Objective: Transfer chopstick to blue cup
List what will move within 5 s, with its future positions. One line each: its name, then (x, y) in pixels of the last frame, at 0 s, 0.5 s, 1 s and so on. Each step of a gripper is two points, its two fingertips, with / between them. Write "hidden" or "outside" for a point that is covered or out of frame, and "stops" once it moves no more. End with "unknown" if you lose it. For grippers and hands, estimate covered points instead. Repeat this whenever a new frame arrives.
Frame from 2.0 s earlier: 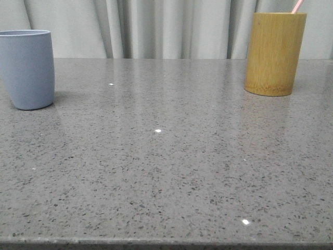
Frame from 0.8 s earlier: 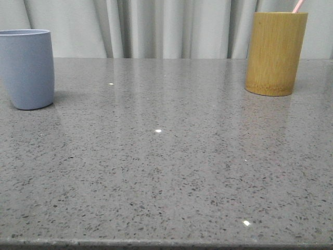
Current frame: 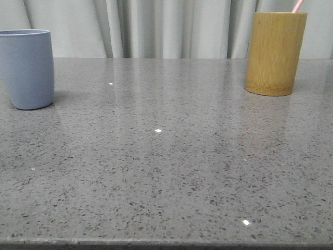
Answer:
blue cup: (28, 70) (28, 70) (28, 70) (28, 70) (28, 70) (28, 70) (28, 70) (28, 70) (29, 69) (42, 28) (124, 34)
left gripper: outside outside outside outside outside outside (3, 21)/(0, 25) (14, 42)/(0, 45) (11, 44)/(2, 46) outside (102, 9)/(95, 11)

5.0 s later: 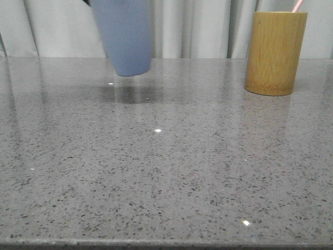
blue cup: (124, 34) (141, 51) (158, 67) stops
left gripper: (102, 9)/(95, 11) (124, 26)/(116, 27) (145, 42)/(136, 43) (157, 33)/(122, 36) outside outside outside outside outside outside outside

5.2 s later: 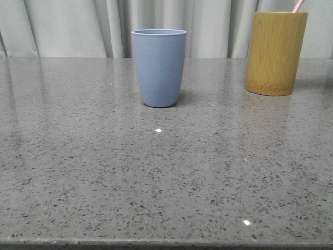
pink chopstick: (292, 17) (304, 6) hidden hidden hidden (159, 13) (163, 21) (167, 27) stops
bamboo holder: (275, 54) (280, 53) (282, 53) (284, 53) stops

